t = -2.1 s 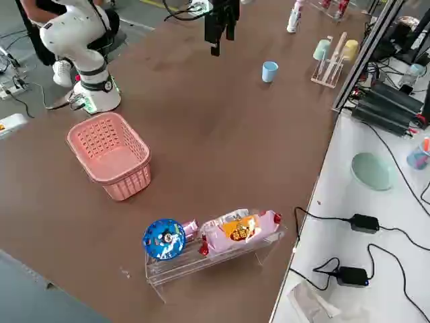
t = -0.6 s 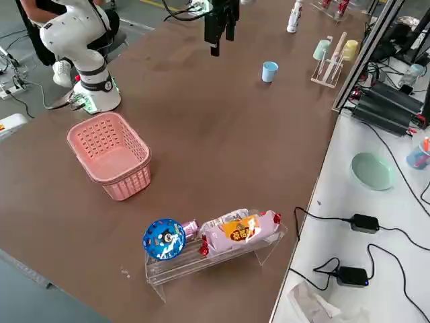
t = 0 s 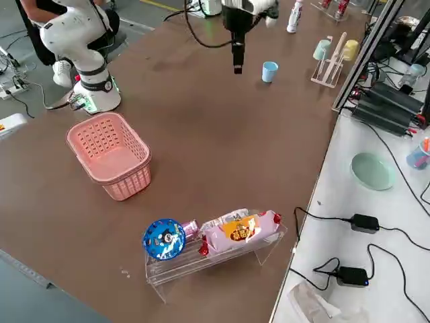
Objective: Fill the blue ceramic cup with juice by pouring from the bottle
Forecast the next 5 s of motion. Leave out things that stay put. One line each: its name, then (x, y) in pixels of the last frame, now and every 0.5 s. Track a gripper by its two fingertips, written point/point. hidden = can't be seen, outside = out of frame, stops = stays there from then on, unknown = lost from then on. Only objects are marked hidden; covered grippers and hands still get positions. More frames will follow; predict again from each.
robot's left gripper: outside outside outside/(309, 2) (292, 4)/(304, 10) (289, 12)/(300, 17) (288, 13)/(300, 19) (288, 17)/(298, 21) (288, 17)/(298, 21) (290, 18)/(296, 20) (291, 18)/(296, 21) (292, 15)/(297, 18)
robot's right gripper: (239, 72)/(238, 54) (276, 75)/(262, 60) (287, 81)/(272, 71) (278, 85)/(265, 75) (275, 85)/(261, 77) stops

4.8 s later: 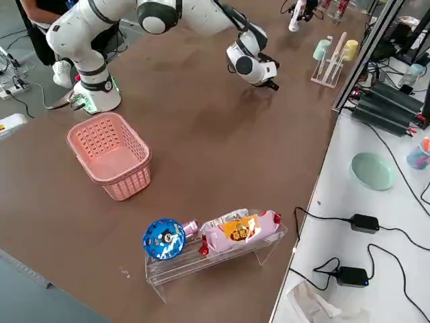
white and pink juice bottle: (298, 13) (297, 18) (296, 23) (294, 28) (289, 34) (287, 39) (287, 42) (287, 45) (287, 47) (287, 49) (286, 50)
robot's left gripper: (292, 16)/(297, 19) (291, 18)/(296, 22) (293, 26)/(299, 29) (287, 33)/(294, 36) (282, 40)/(288, 43) (281, 45)/(288, 48) (280, 49)/(286, 52) (281, 53)/(288, 55) (280, 56)/(287, 58) (281, 57)/(288, 59) (283, 57)/(290, 59)

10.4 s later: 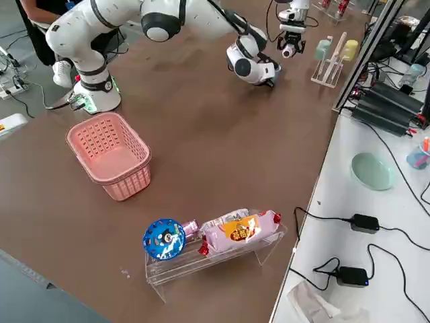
white and pink juice bottle: (289, 50) (294, 35) (299, 19) (301, 9) (299, 7) (296, 7) hidden hidden hidden hidden (293, 19)
robot's left gripper: (285, 58)/(292, 59) (291, 47)/(298, 48) (294, 28)/(301, 30) (297, 7)/(303, 10) (294, 5)/(300, 7) (290, 12)/(296, 14) (288, 17)/(293, 19) (285, 19)/(291, 21) (286, 20)/(291, 22) (286, 19)/(295, 22) (286, 17)/(299, 20)
robot's right gripper: (272, 85)/(263, 78) (273, 86)/(261, 77) (278, 85)/(265, 76) (289, 88)/(272, 83) (292, 96)/(272, 95) (289, 107)/(272, 97) (288, 110)/(274, 96) (285, 108)/(276, 93) (277, 102)/(274, 86) (269, 89)/(271, 74) (264, 76)/(270, 61)

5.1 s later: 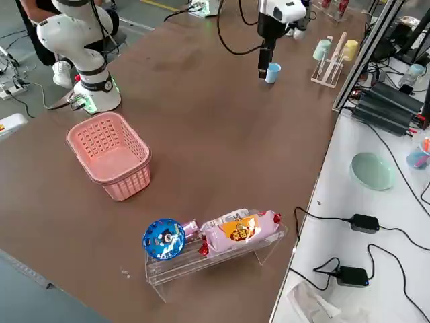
robot's left gripper: (287, 17)/(300, 20) (289, 15)/(302, 18) (294, 8)/(307, 10) outside outside outside outside outside outside outside outside
robot's right gripper: (263, 77)/(268, 61) (241, 56)/(254, 43) (235, 67)/(250, 54) (231, 67)/(247, 53) (228, 62)/(244, 49) (219, 55)/(236, 42) (219, 55)/(237, 42) (220, 56)/(236, 43) stops

